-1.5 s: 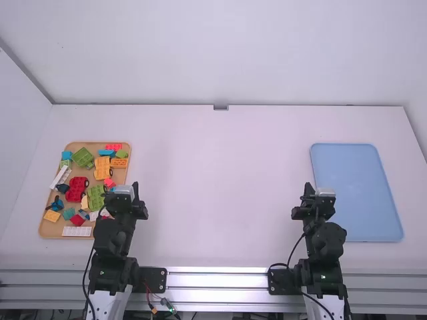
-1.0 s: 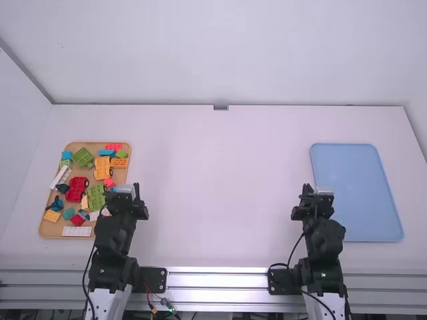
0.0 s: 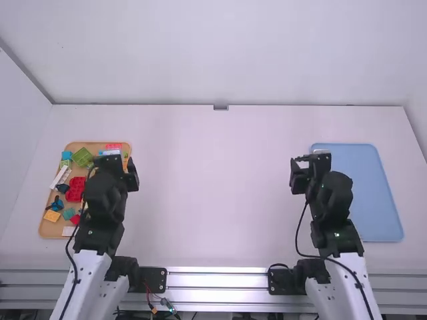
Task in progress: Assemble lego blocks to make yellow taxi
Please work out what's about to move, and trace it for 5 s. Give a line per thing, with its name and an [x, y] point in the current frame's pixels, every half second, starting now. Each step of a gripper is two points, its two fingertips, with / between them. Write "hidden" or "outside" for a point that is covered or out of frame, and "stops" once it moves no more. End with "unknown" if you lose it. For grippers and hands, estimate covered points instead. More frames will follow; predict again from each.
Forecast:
yellow wheeled car base: hidden hidden [103, 168] [103, 168] [103, 168] [104, 168] [105, 168] [105, 168] hidden hidden [197, 165]
robot's left gripper: [112, 160]/[131, 158] [82, 154]/[110, 146] [68, 160]/[96, 151] [83, 170]/[107, 164] [89, 175]/[111, 169] [97, 175]/[117, 170] [94, 175]/[113, 169] [95, 175]/[113, 169] [99, 175]/[112, 171] [95, 171]/[109, 166] [167, 155]/[177, 164]
robot's right gripper: [291, 159]/[310, 157] [272, 144]/[298, 137] [264, 136]/[293, 126] [262, 134]/[291, 123] [256, 132]/[286, 121] stops

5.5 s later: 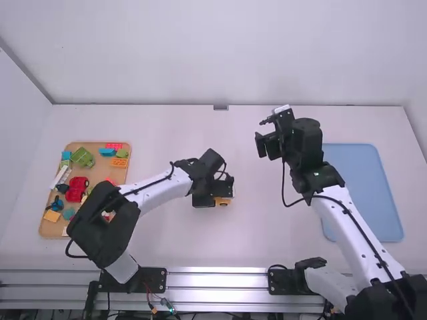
robot's left gripper: [209, 189]/[210, 203] [212, 187]/[212, 202] [210, 187]/[211, 207] [206, 176]/[209, 201] [130, 151]/[154, 153] [69, 192]/[88, 170] [42, 227]/[53, 207] [43, 225]/[52, 212] [49, 226]/[58, 214] [49, 225]/[58, 213] [47, 223]/[56, 208]

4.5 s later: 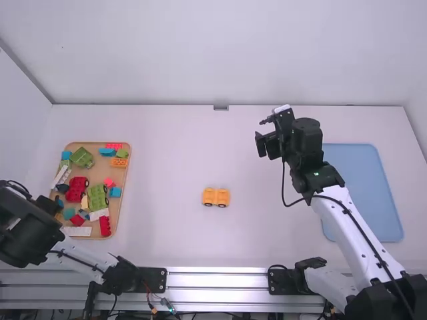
yellow rectangular brick: [52, 216] hidden hidden hidden hidden hidden [180, 136] [203, 138] [210, 139] stops
robot's left gripper: [49, 225]/[58, 213] [47, 223]/[56, 208] [46, 226]/[55, 212] [51, 224]/[56, 217] [55, 221]/[59, 214] [55, 180]/[60, 174] [166, 136]/[170, 139] [206, 138]/[207, 144] [212, 141]/[212, 147] stops
robot's right gripper: [256, 133]/[285, 122] [256, 134]/[285, 122] [256, 134]/[285, 122] [256, 134]/[285, 122] [255, 135]/[284, 123] [237, 130]/[262, 113] [217, 140]/[225, 117] [219, 149]/[220, 128] [215, 146]/[216, 128] [209, 146]/[210, 131] [208, 142]/[209, 135]

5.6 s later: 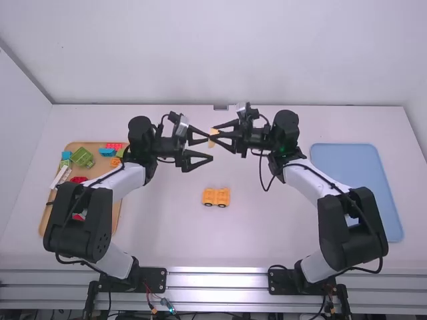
yellow rectangular brick: [213, 137] hidden hidden [250, 197] [248, 201] stops
robot's left gripper: [212, 137]/[212, 157] [191, 131]/[208, 142] [172, 125]/[194, 132] [155, 119]/[180, 130] [152, 121]/[178, 132] [152, 122]/[178, 133] [164, 134]/[185, 151] [196, 163]/[199, 190] [200, 170]/[200, 197] [200, 170]/[200, 197] [207, 175]/[206, 202]
robot's right gripper: [212, 136]/[214, 130] [241, 143]/[248, 140] [246, 186]/[250, 179] [244, 198]/[245, 191] [242, 203]/[243, 196] [241, 210]/[244, 187] [237, 186]/[242, 160] [243, 207]/[248, 179] [247, 213]/[251, 189] [245, 210]/[248, 193] [242, 206]/[243, 199]

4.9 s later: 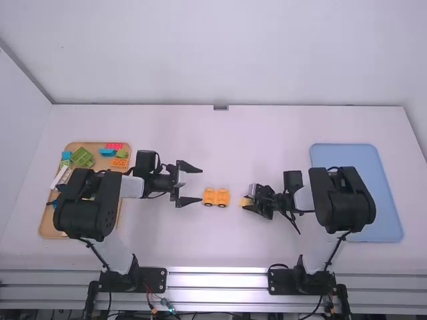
yellow rectangular brick: [246, 202] [241, 200] [229, 195] [226, 195] [224, 194] stops
robot's left gripper: [203, 172]/[202, 199] [211, 179]/[211, 206] [216, 182]/[215, 207] [218, 192]/[217, 205] stops
robot's right gripper: [243, 206]/[244, 199] [237, 204]/[238, 197] [227, 200]/[227, 192] [224, 199]/[224, 192] [223, 200]/[223, 193] [221, 198]/[222, 191] [221, 199]/[222, 192] [221, 202]/[222, 190] [221, 199]/[221, 191] [221, 192]/[221, 191] [220, 196]/[220, 196]

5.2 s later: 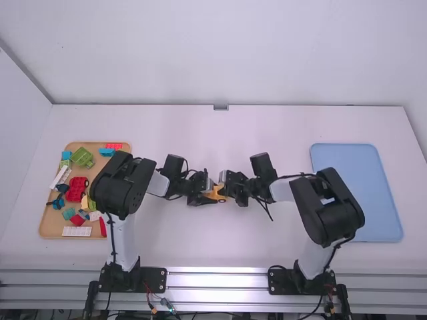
robot's left gripper: [218, 187]/[218, 201] [217, 186]/[217, 199] [220, 185]/[219, 206] [201, 175]/[205, 198] [122, 165]/[145, 171] [68, 205]/[89, 191] [78, 209]/[89, 202] [79, 208]/[88, 202] stops
robot's right gripper: [219, 193]/[219, 193] [219, 190]/[219, 190] [230, 181]/[236, 157] [230, 184]/[238, 159] [228, 174]/[237, 150] [230, 170]/[242, 148] stops

